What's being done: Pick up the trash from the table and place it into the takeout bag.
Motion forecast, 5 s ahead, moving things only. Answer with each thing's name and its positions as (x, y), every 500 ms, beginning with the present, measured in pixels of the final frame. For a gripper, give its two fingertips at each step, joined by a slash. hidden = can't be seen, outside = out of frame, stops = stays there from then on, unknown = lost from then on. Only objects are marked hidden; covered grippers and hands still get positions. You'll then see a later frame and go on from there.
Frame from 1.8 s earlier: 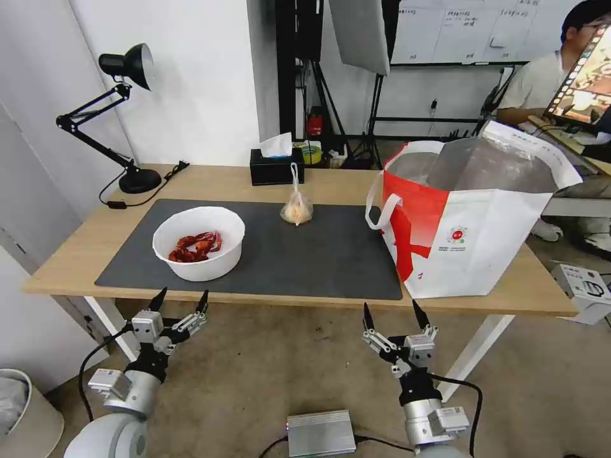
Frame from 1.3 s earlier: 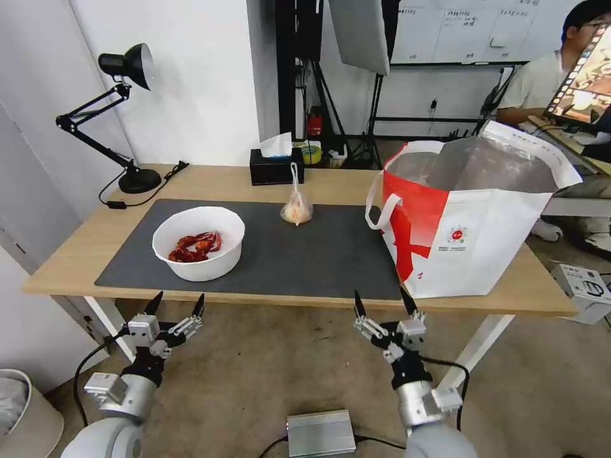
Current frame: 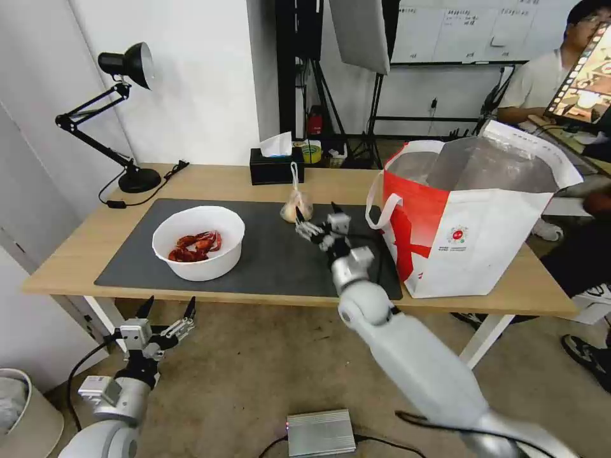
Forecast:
small knotted plastic bag of food scraps: (297, 205) (297, 205) (297, 205) (297, 205) (296, 205) (296, 207) (291, 203) (285, 198) (283, 196) (307, 201) (350, 207)
robot's left gripper: (151, 299)/(194, 299) (154, 303)/(196, 302) (163, 304)/(205, 304) (169, 308)/(210, 309) (177, 309)/(217, 310) (178, 309)/(218, 311) (177, 310)/(218, 311) (175, 312)/(215, 313) (162, 312)/(204, 312) (156, 309)/(198, 309) (154, 304)/(196, 306)
robot's right gripper: (331, 203)/(296, 207) (322, 179)/(288, 182) (308, 181)/(276, 183) (318, 190)/(288, 190) (317, 198)/(287, 200) (315, 202)/(288, 204) (306, 208)/(297, 208) (299, 213)/(298, 213) (283, 197)/(282, 197) (303, 205)/(302, 206) (347, 206)/(345, 207)

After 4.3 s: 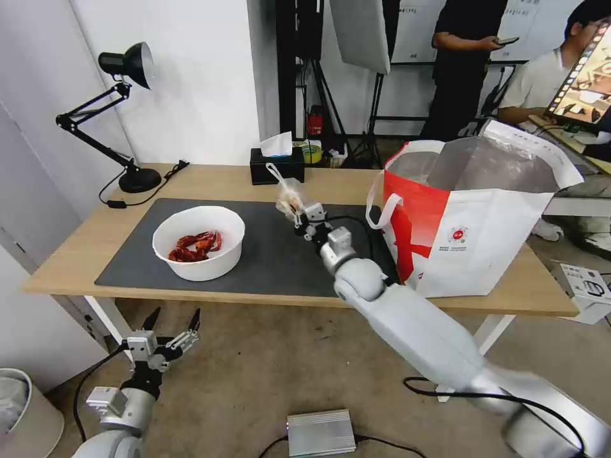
small knotted plastic bag of food scraps: (290, 198) (333, 205) (369, 200) (421, 178) (471, 152) (478, 144) (485, 136) (489, 143) (482, 149) hidden hidden
robot's left gripper: (158, 310)/(199, 310) (152, 306)/(194, 307) (157, 304)/(199, 306) (159, 305)/(201, 308) (165, 306)/(206, 309) (171, 304)/(212, 307) (166, 300)/(207, 304) (168, 298)/(209, 301) (169, 297)/(211, 301) (169, 297)/(211, 301) (164, 294)/(207, 298)
robot's right gripper: (292, 199)/(290, 200) (326, 214)/(324, 215) (364, 197)/(362, 198) (408, 183)/(406, 185) (495, 118)/(492, 119) (495, 113)/(492, 113) (482, 131)/(480, 131) (498, 156)/(479, 150) (508, 164)/(467, 149) (498, 123)/(457, 112) (450, 123)/(406, 136)

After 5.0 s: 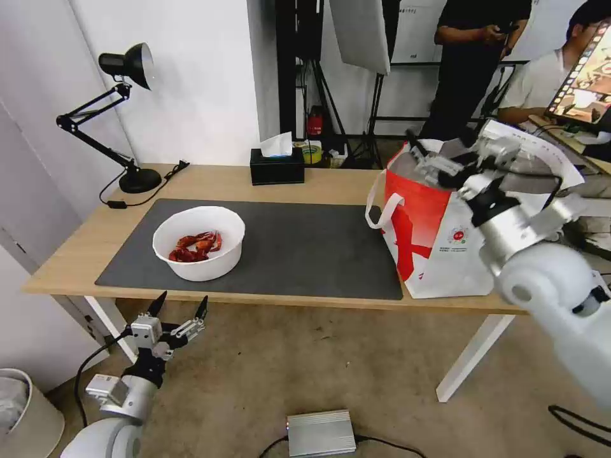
robot's left gripper: (164, 294)/(207, 298) (164, 293)/(206, 296) (165, 291)/(207, 294) (166, 290)/(208, 293) (164, 286)/(207, 288) (161, 287)/(204, 287) (142, 270)/(186, 267) (143, 232)/(187, 231) (143, 231)/(181, 232) (152, 221)/(187, 219) (154, 231)/(188, 228)
robot's right gripper: (450, 123)/(406, 136) (421, 198)/(380, 213) (413, 256)/(371, 264) (406, 293)/(361, 299) stops

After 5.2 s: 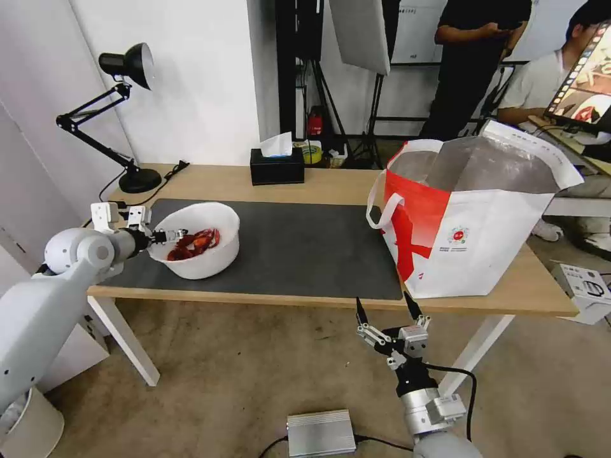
white bowl of crayfish shells: (195, 239) (195, 241) (202, 242) (220, 241) (245, 240) (297, 234) (346, 226) (392, 226) (444, 223) (493, 199) (515, 163)
robot's left gripper: (154, 233)/(187, 230) (165, 233)/(184, 232) (175, 233)/(175, 233) (180, 231)/(181, 231) (205, 219)/(205, 219) (265, 207)/(265, 207) (300, 193)/(300, 193) (346, 187)/(346, 187) (397, 182)/(397, 182) (438, 164)/(438, 164) (462, 125)/(462, 125)

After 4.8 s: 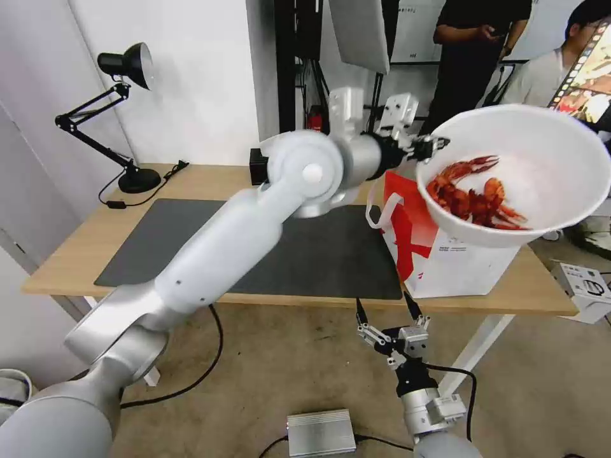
white bowl of crayfish shells: (514, 175) (517, 145) (481, 129) (457, 148) (445, 173) (441, 183) (441, 186) (441, 190) (444, 196) hidden hidden
robot's left gripper: (449, 140)/(449, 140) (470, 111)/(470, 111) (418, 110)/(418, 110) (401, 134)/(401, 134) (399, 143)/(416, 140) (390, 147)/(432, 140) (387, 160)/(433, 157) (407, 161)/(457, 159) (406, 147)/(457, 140) (343, 133)/(387, 132) (250, 168)/(291, 179)

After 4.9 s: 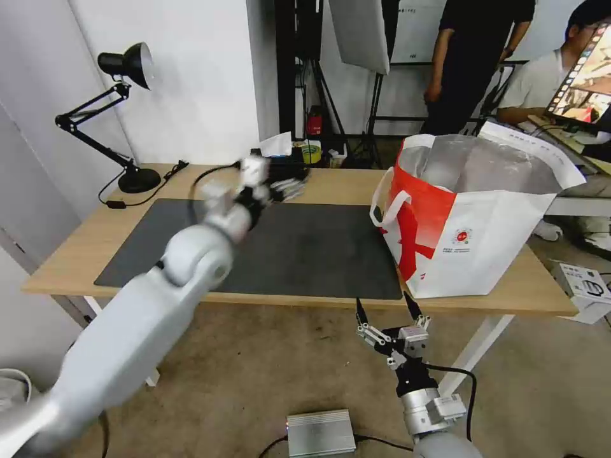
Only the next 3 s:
robot's left gripper: (274, 155)/(315, 166) (184, 216)/(230, 221) (172, 257)/(222, 263) (178, 292)/(224, 296) (183, 292)/(230, 297) (182, 289)/(228, 294) (176, 287)/(223, 292)

